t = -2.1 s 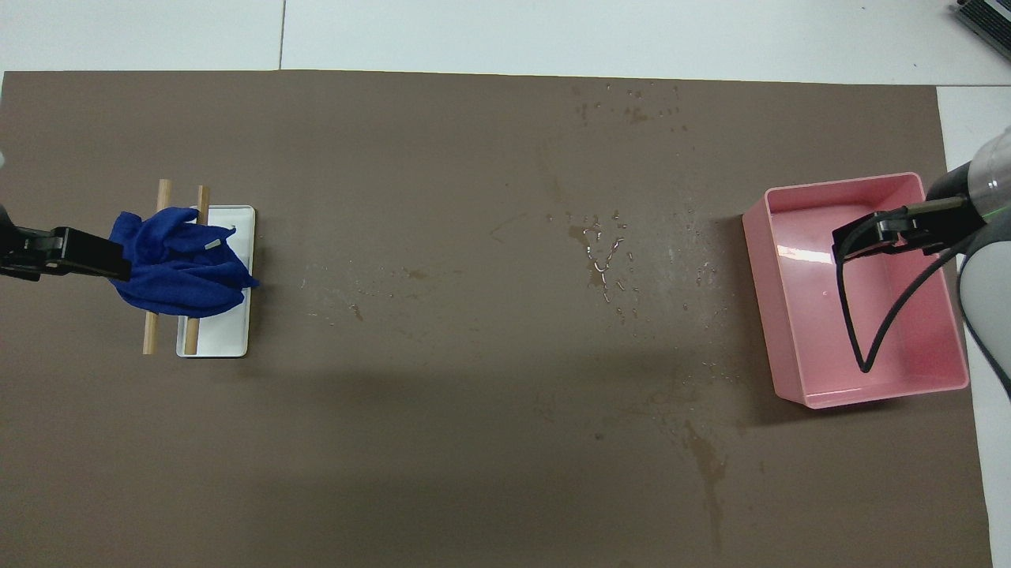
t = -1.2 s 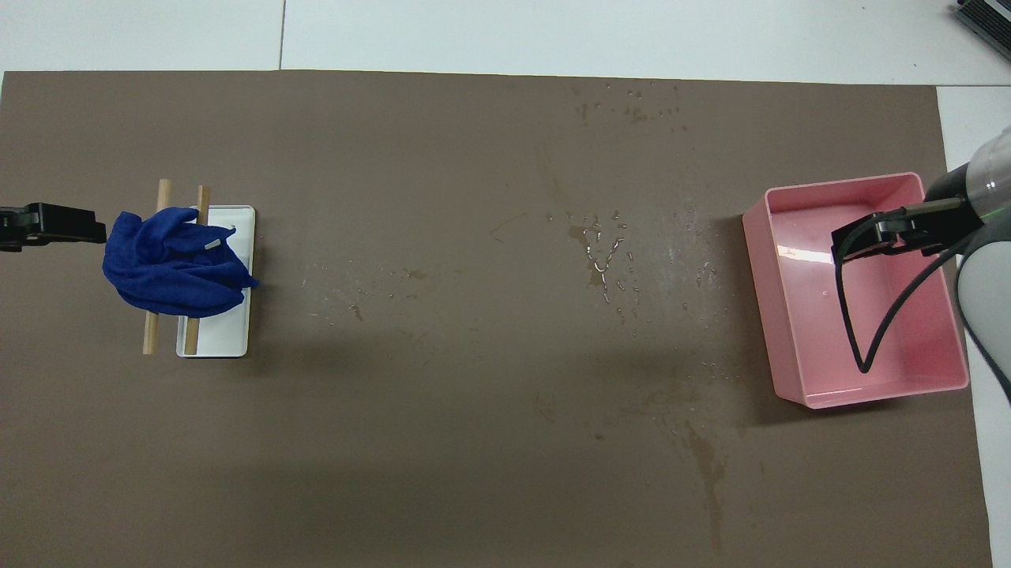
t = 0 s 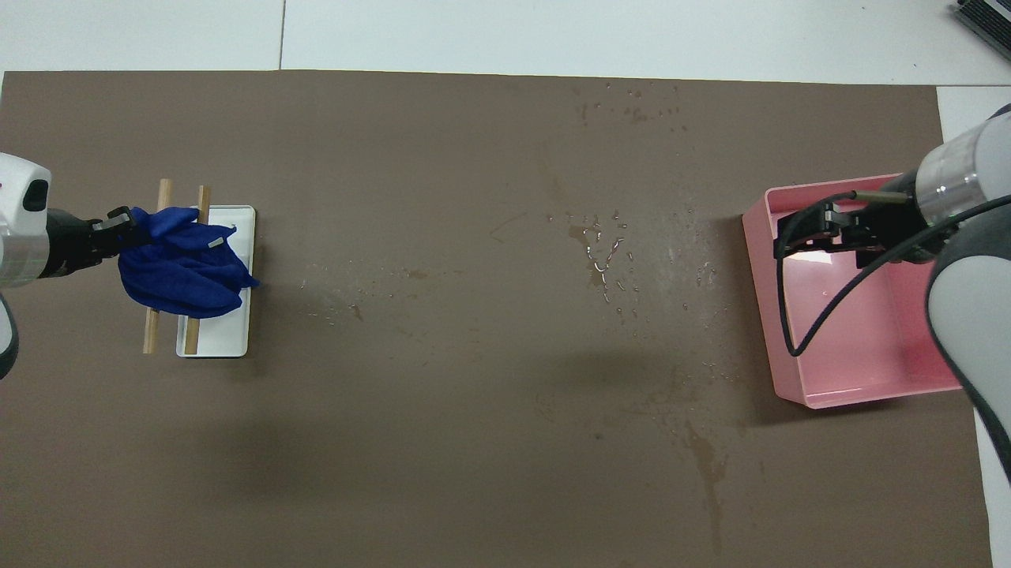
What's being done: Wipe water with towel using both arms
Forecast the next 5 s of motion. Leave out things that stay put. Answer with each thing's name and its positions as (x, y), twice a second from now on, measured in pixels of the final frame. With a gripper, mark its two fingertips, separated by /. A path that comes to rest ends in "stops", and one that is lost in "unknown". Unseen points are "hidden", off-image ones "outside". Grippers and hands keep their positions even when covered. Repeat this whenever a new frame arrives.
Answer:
blue towel: (185, 263) (219, 237) (319, 249) (452, 269) (469, 248) (480, 248) (485, 260) (608, 291) (626, 275) (603, 239) (581, 191)
robot's left gripper: (137, 236)/(127, 242) (188, 208)/(182, 217) (337, 227)/(336, 239) (421, 242)/(422, 255) (451, 215)/(453, 229) (463, 224)/(464, 238) (462, 227)/(463, 248) (387, 175)/(358, 246) (302, 195)/(232, 223) (214, 243)/(126, 242) (158, 270)/(65, 262)
robot's right gripper: (860, 259)/(783, 251) (734, 253)/(667, 220) (596, 241)/(562, 169) (521, 257)/(514, 177) (478, 278)/(474, 206) (471, 260)/(466, 223) (484, 266)/(480, 257) (606, 282)/(598, 278) (620, 268)/(613, 266) (598, 232)/(591, 231) (573, 155)/(565, 155)

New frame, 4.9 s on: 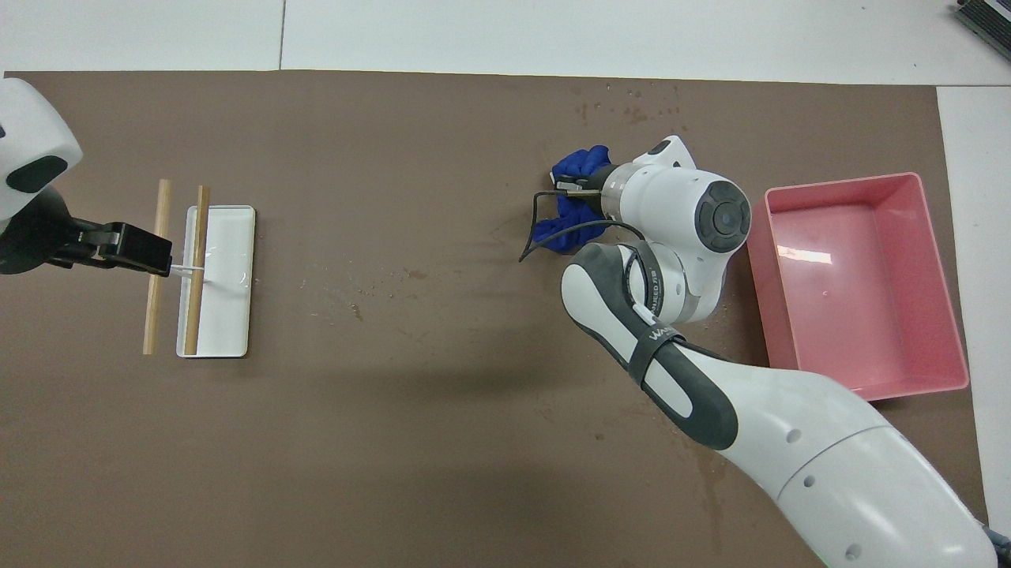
blue towel: (581, 200) (585, 184) (595, 219) (706, 292) (865, 299) (874, 291) (824, 289) stops
robot's left gripper: (153, 265)/(60, 258) (172, 264)/(81, 256) (151, 251)/(61, 248) (153, 255)/(63, 252) (153, 255)/(62, 252) (157, 256)/(67, 253) (136, 260)/(46, 260) stops
robot's right gripper: (571, 171)/(564, 171) (573, 181)/(565, 182) (602, 232)/(595, 233) (689, 295)/(681, 295) (871, 314)/(861, 316) (926, 255)/(913, 261) (994, 218)/(919, 248) (975, 239)/(889, 261) (953, 242)/(867, 251) (954, 243)/(869, 250) (941, 273)/(853, 272)

